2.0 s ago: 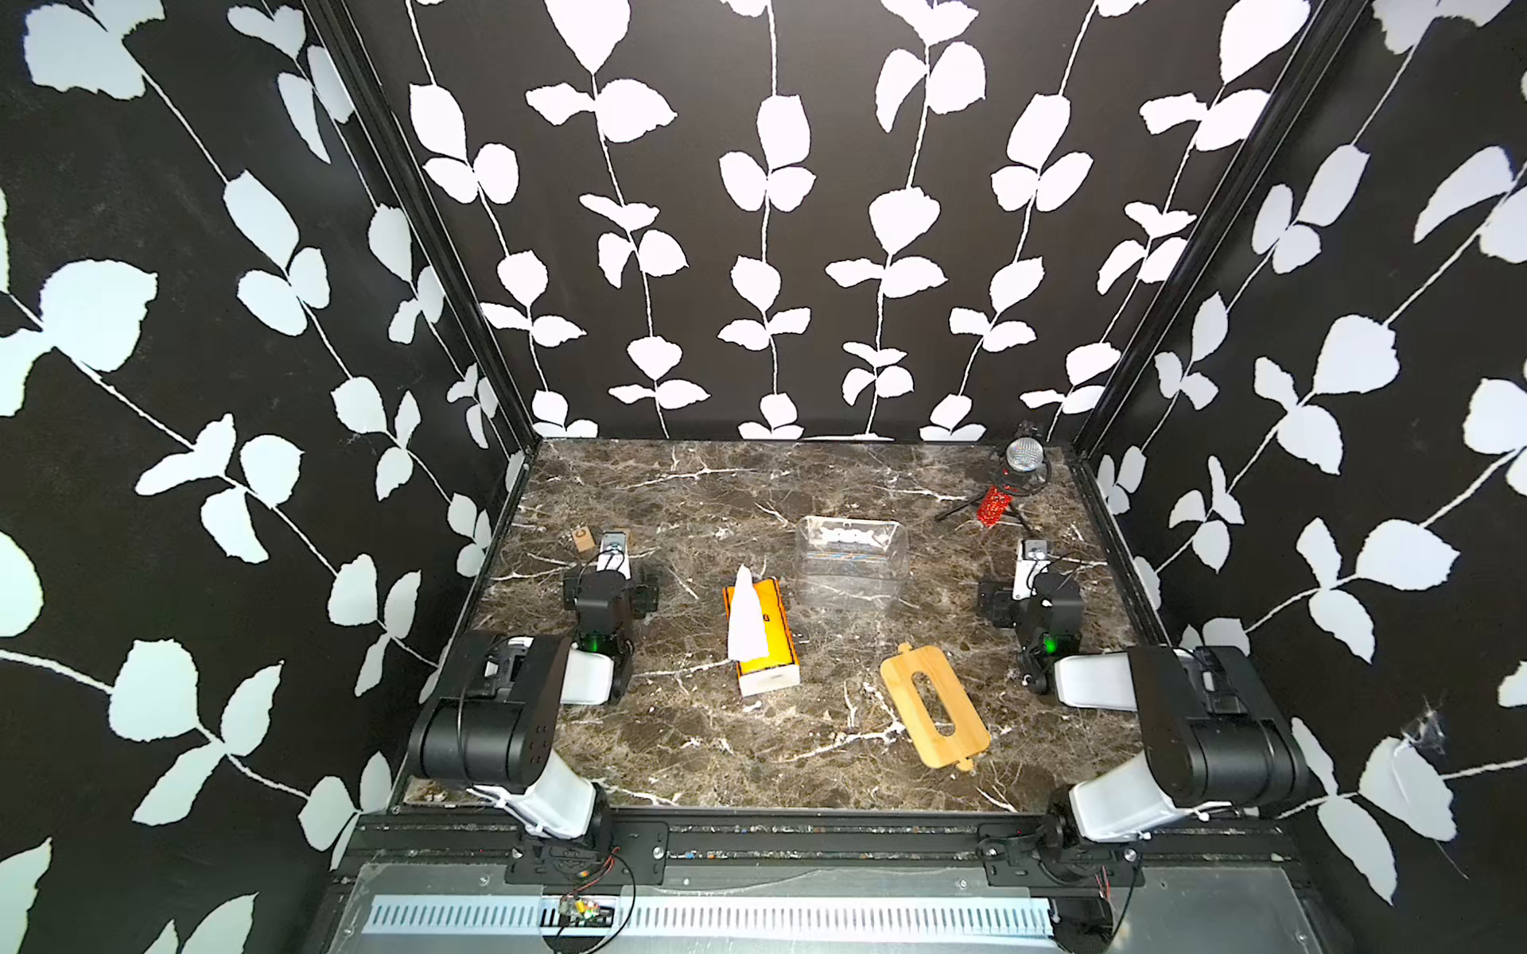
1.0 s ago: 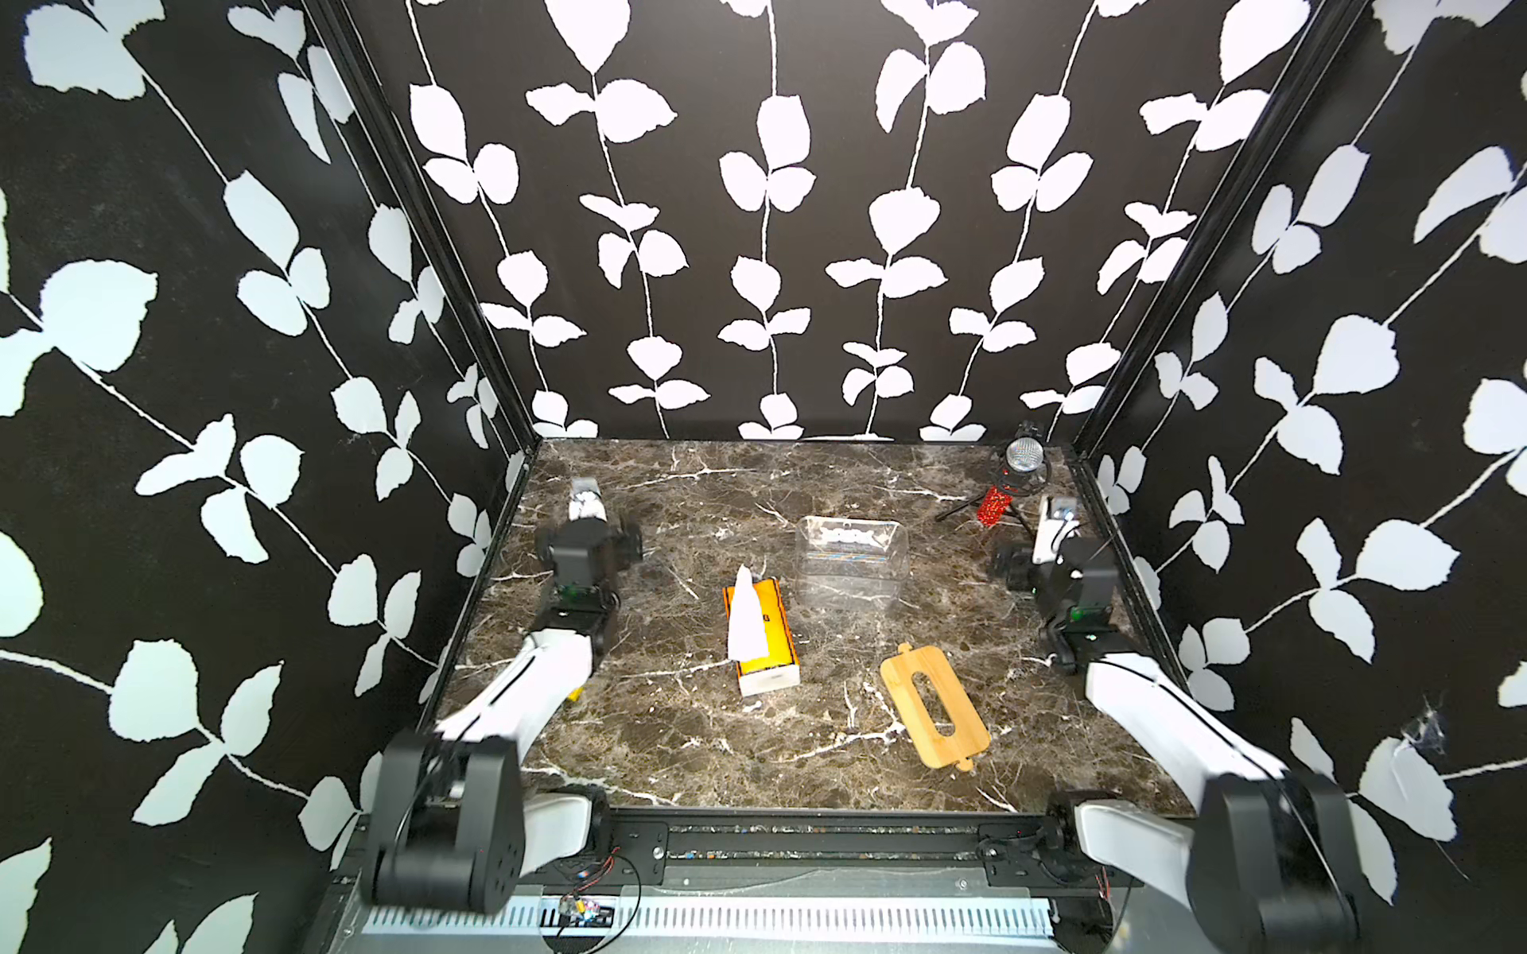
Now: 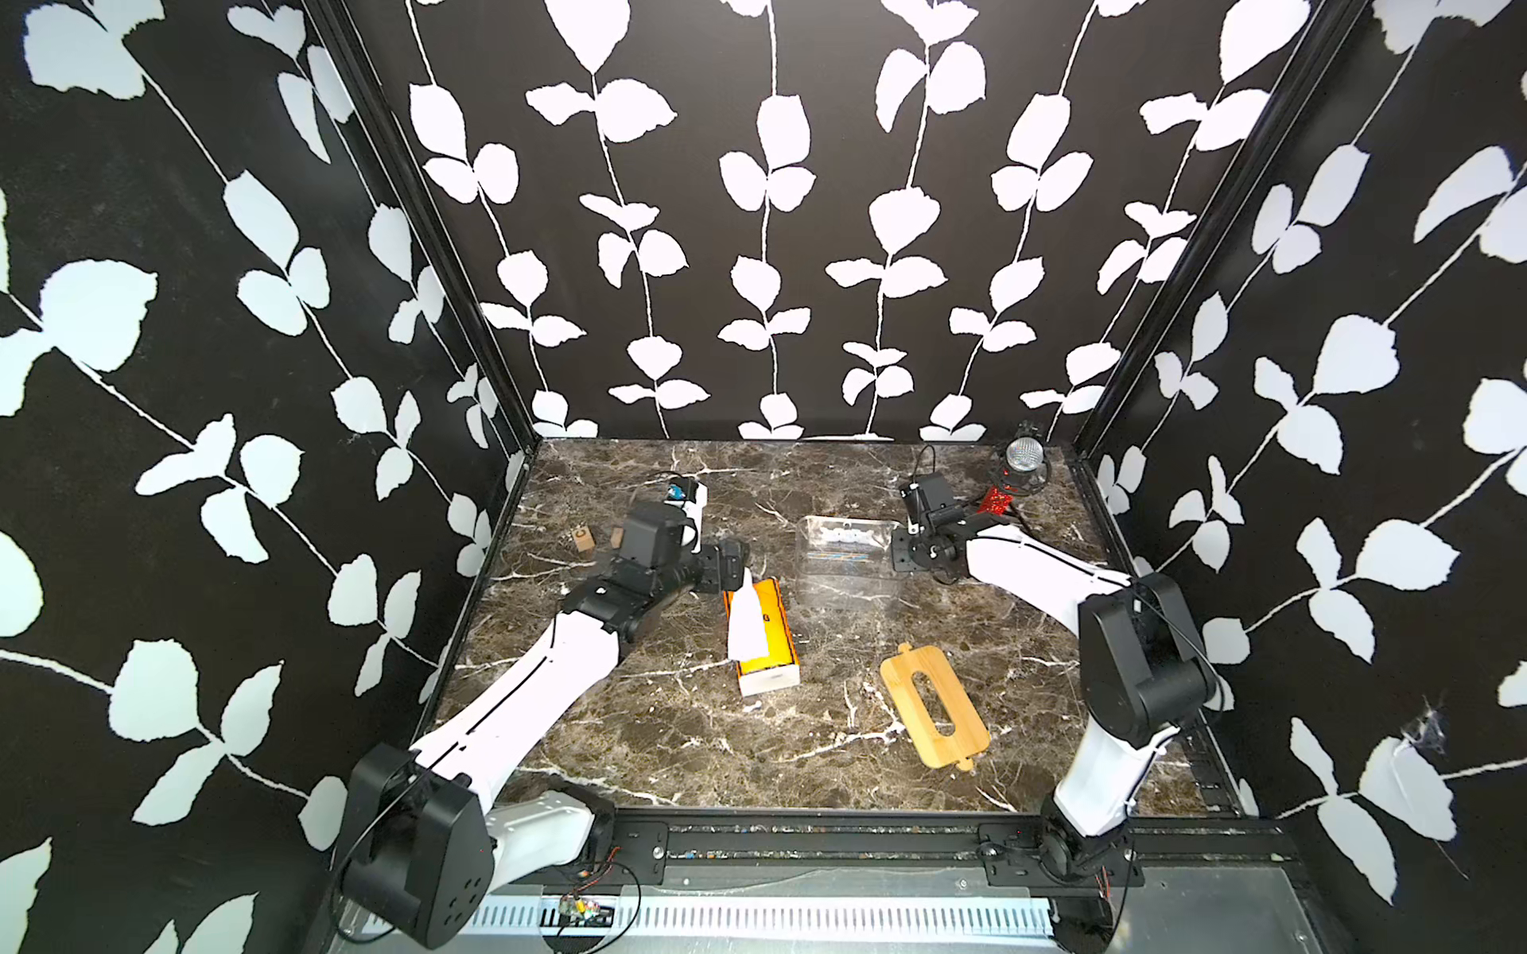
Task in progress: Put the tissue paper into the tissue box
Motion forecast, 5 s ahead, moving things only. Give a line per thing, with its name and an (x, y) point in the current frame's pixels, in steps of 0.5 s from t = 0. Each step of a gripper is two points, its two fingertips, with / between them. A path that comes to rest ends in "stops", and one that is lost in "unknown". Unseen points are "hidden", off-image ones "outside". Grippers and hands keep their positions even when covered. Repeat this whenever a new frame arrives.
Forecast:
orange tissue pack: (761, 637) (761, 637) (761, 639) (762, 641) (761, 639) (757, 639) (725, 635) (697, 607) (723, 586) (768, 575) (783, 613)
clear plastic box: (849, 560) (852, 563) (860, 574) (865, 587) (864, 595) (864, 600) (858, 605) (813, 627) (790, 635) stops
robot's left gripper: (694, 544)/(746, 547) (717, 591)/(769, 586) (734, 610)/(788, 605) (727, 614)/(784, 610) (727, 596)/(786, 594) (728, 618)/(785, 615) (697, 622)/(741, 615) (668, 575)/(708, 581) (708, 555)/(741, 584) (769, 538)/(786, 578) (800, 585)/(799, 626)
robot's right gripper: (899, 549)/(922, 549) (903, 553)/(907, 553) (919, 559)/(919, 559) (920, 566)/(921, 566) (917, 572)/(918, 572) (918, 576)/(919, 575) (906, 581)/(907, 581) (860, 606)/(860, 606) (829, 621)/(840, 622) (867, 573)/(899, 578) (961, 609)/(999, 616)

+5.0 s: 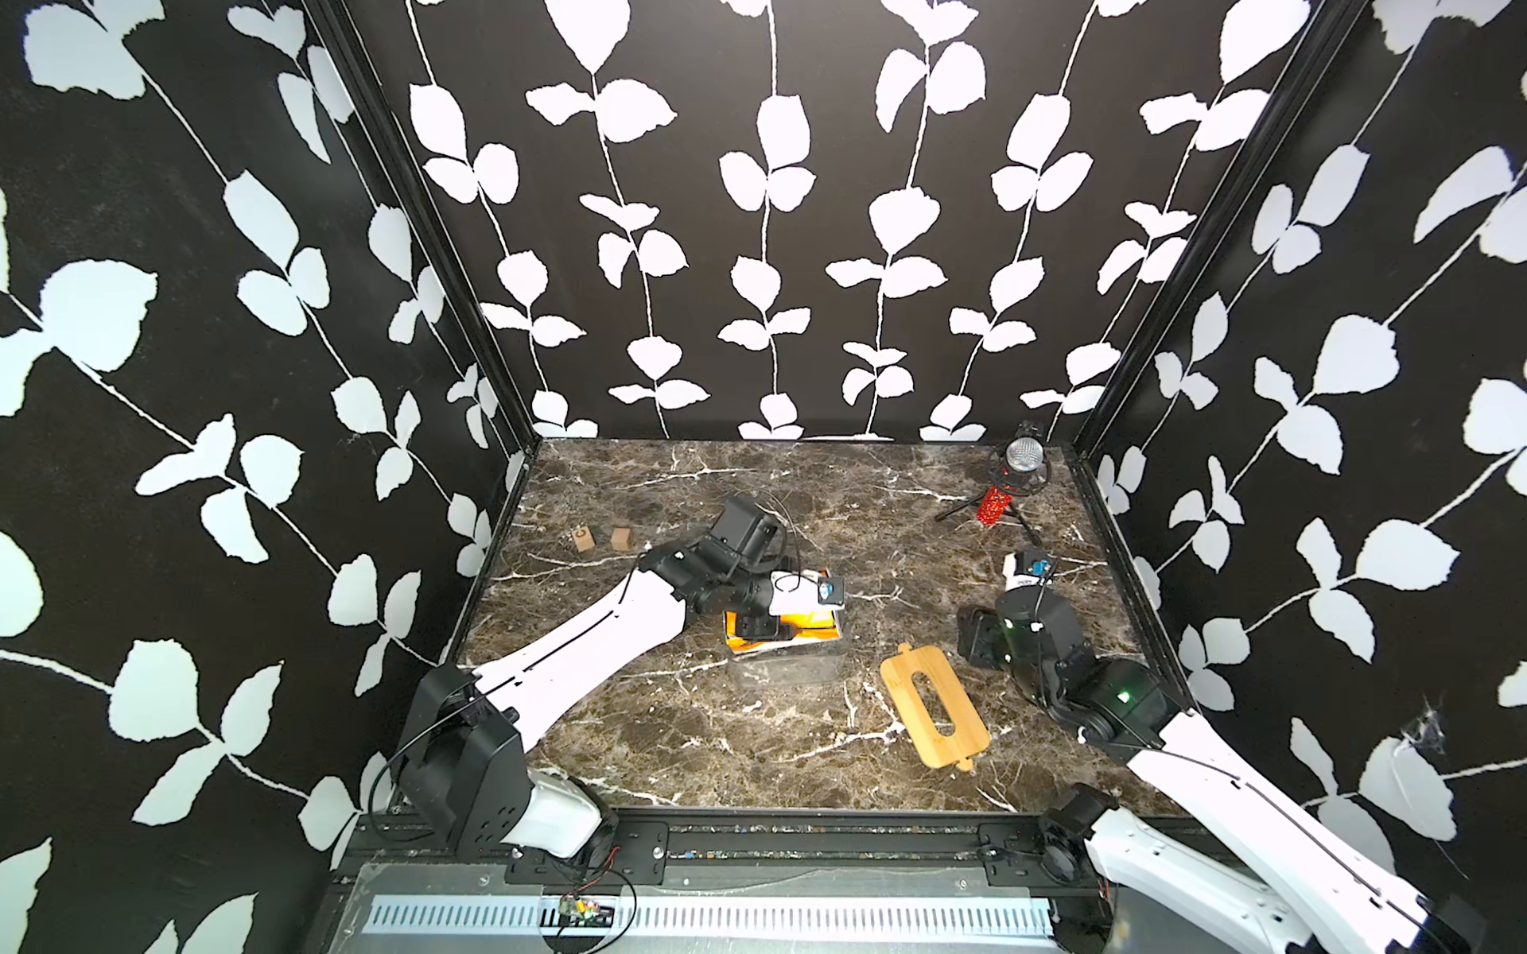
slotted wooden lid: (935, 708) (935, 708) (935, 708) (935, 708) (935, 708) (935, 708) (935, 708) (934, 708) (938, 690) (920, 654) (908, 646)
robot's left gripper: (800, 585)/(799, 626) (807, 600)/(804, 647) (811, 592)/(811, 652) (747, 501)/(793, 554) (656, 547)/(719, 565) (658, 552)/(721, 567) (659, 555)/(721, 570) (661, 558)/(723, 573) (696, 553)/(753, 572) (819, 556)/(853, 569) (864, 593)/(884, 597)
robot's right gripper: (961, 609)/(999, 616) (957, 617)/(995, 624) (952, 620)/(992, 626) (919, 651)/(957, 649) (887, 679)/(920, 669) (882, 687)/(912, 678) (888, 690)/(913, 684) (888, 689)/(907, 684) (901, 661)/(922, 654) (880, 637)/(899, 627) (871, 633)/(890, 622)

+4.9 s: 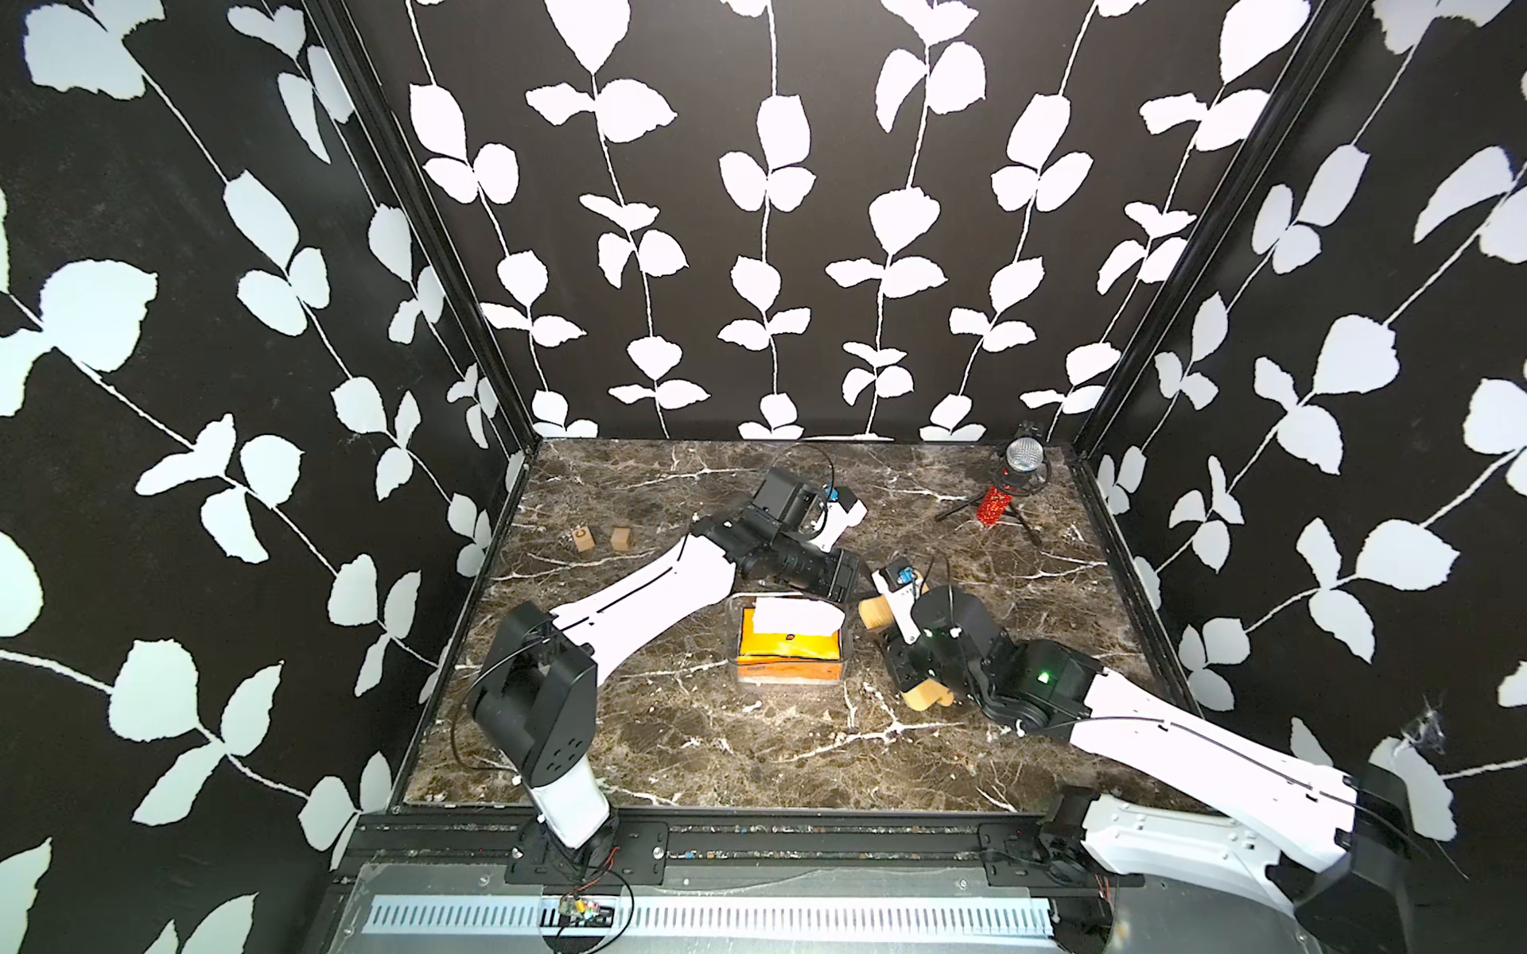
slotted wooden lid: (909, 649) (906, 640) (880, 606) (840, 570) (819, 549) (823, 550) (816, 566) (801, 591) (786, 607) (782, 614) (788, 621)
robot's left gripper: (856, 585)/(880, 590) (884, 603)/(884, 603) (836, 571)/(837, 571) (770, 536)/(771, 535) (771, 544)/(771, 544) (778, 548)/(778, 547) (756, 572)/(773, 563) (699, 581)/(743, 580) (698, 595)/(747, 593) stops
robot's right gripper: (871, 631)/(890, 620) (870, 634)/(890, 622) (909, 609)/(950, 594) (925, 585)/(944, 602) (895, 562)/(895, 576) (876, 550)/(874, 556) (863, 555)/(863, 556) (841, 580)/(842, 582) (821, 594)/(822, 596) (820, 599)/(821, 601) (830, 607)/(831, 609)

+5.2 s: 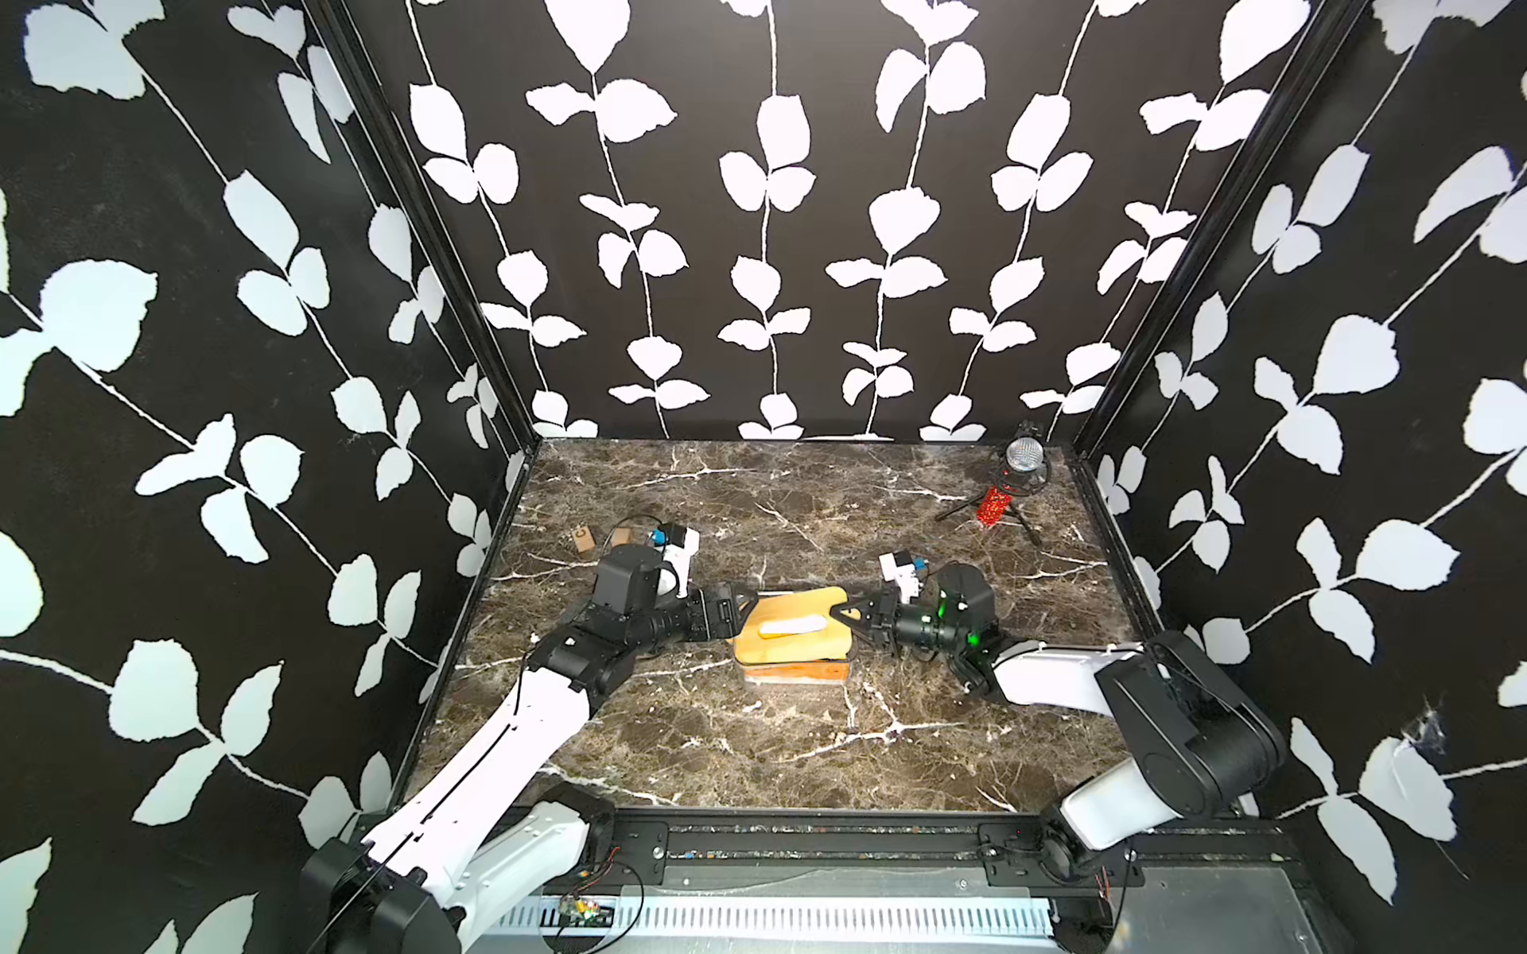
robot's left gripper: (708, 600)/(755, 596) (709, 601)/(756, 596) (753, 601)/(793, 594) (813, 621)/(851, 612) (832, 620)/(869, 610) (842, 611)/(876, 596) (844, 606)/(880, 591) (821, 585)/(860, 573) (804, 555)/(844, 545) (831, 585)/(868, 573) (843, 589)/(879, 577)
robot's right gripper: (833, 613)/(834, 615) (838, 605)/(851, 619) (847, 617)/(870, 629) (841, 625)/(859, 635) (837, 623)/(856, 633) (841, 617)/(857, 624) (843, 619)/(859, 625) (843, 622)/(868, 630) (842, 595)/(867, 604) stops

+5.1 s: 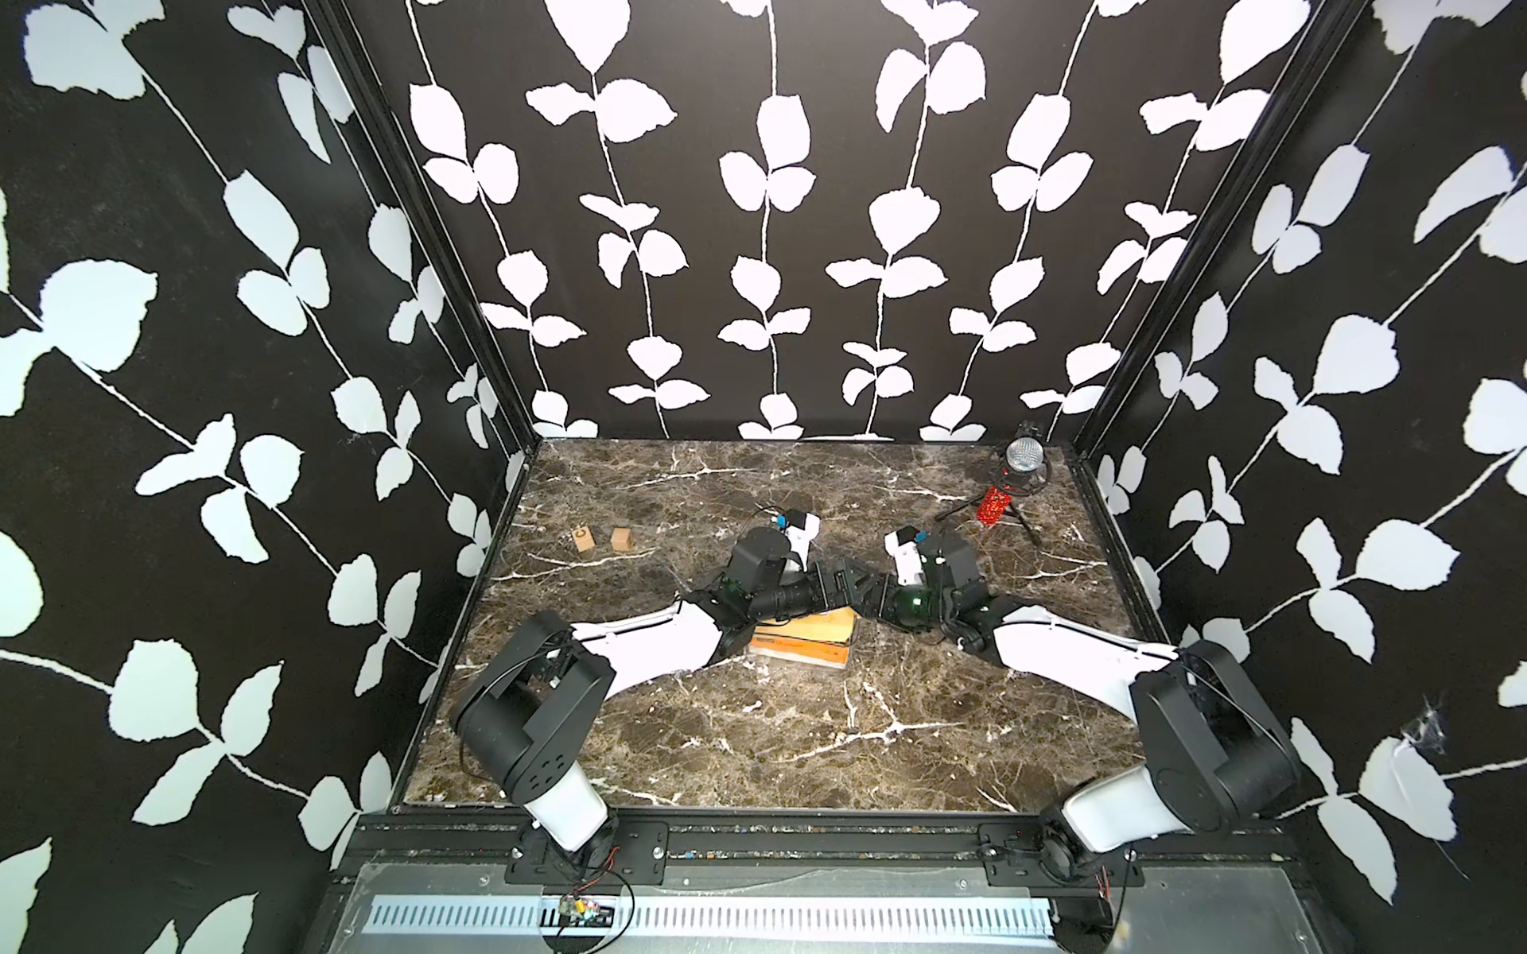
robot's left gripper: (841, 589)/(878, 577) (781, 552)/(824, 544) (743, 583)/(790, 576) (750, 580)/(795, 572) (751, 580)/(795, 570) (740, 583)/(786, 574) (769, 606)/(812, 595) (794, 607)/(835, 595) (807, 602)/(845, 587) (817, 596)/(852, 577) (821, 587)/(857, 568)

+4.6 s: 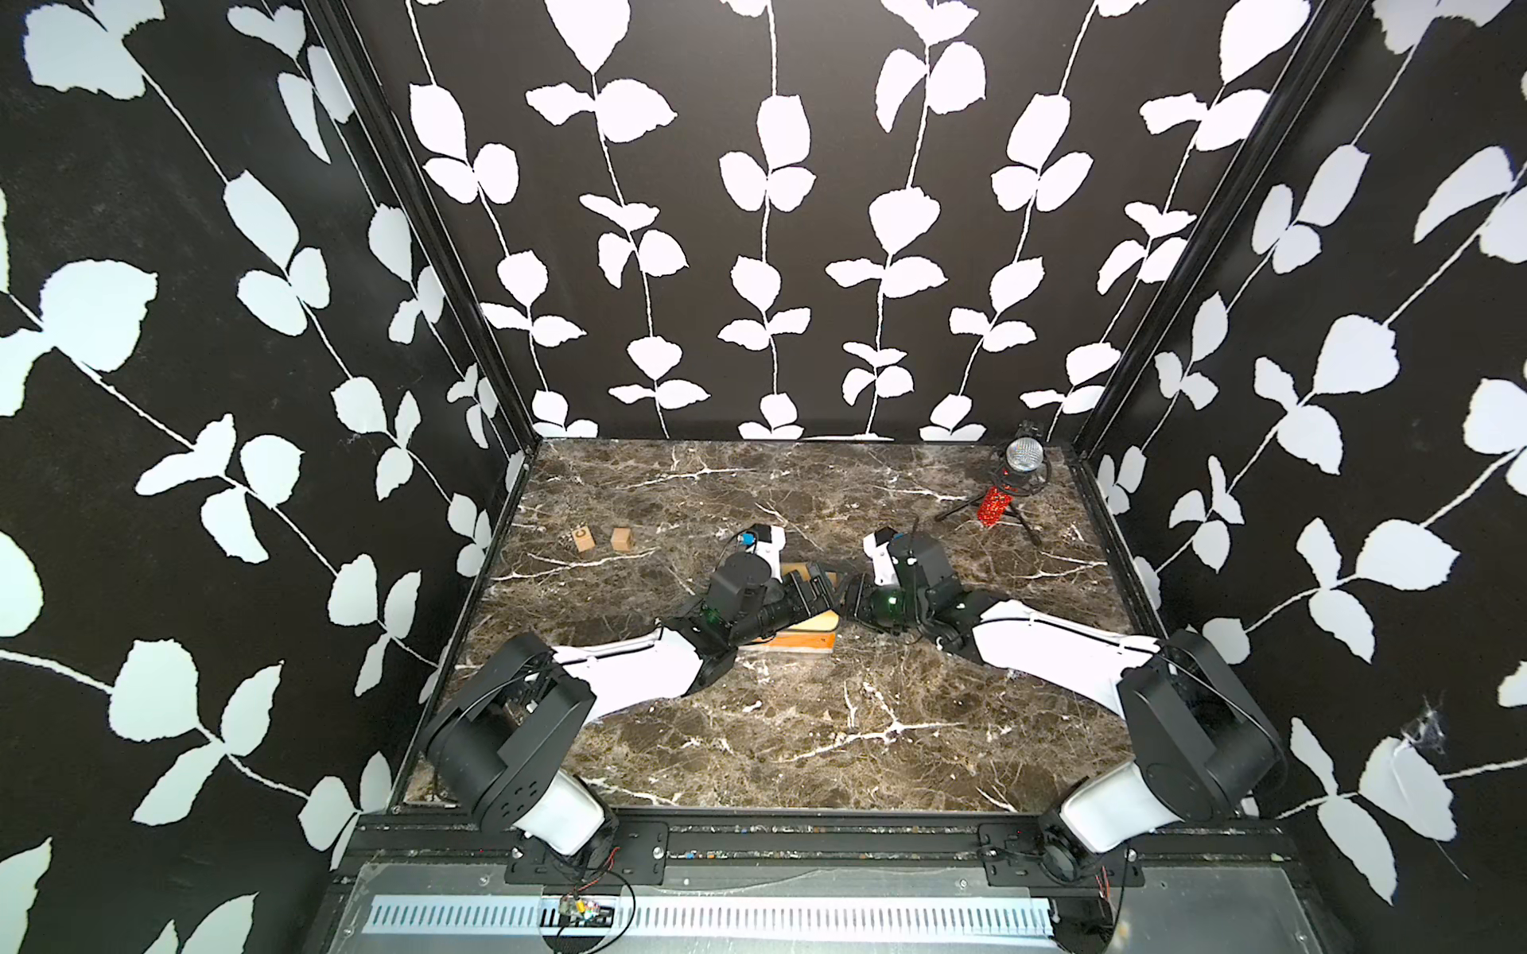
robot's left gripper: (817, 594)/(852, 575) (823, 584)/(859, 565) (806, 582)/(841, 562) (801, 560)/(836, 541) (818, 571)/(851, 549) (822, 572)/(855, 551) (812, 578)/(846, 558) (804, 580)/(839, 562) (813, 586)/(849, 568) (812, 587)/(848, 569) (730, 531)/(774, 517)
robot's right gripper: (822, 601)/(833, 607) (821, 598)/(840, 606) (829, 593)/(854, 602) (822, 577)/(847, 585) (823, 579)/(841, 586) (828, 580)/(839, 585) (823, 581)/(842, 591) (821, 591)/(840, 600) (821, 592)/(832, 597) (816, 599)/(836, 608) (819, 576)/(844, 576)

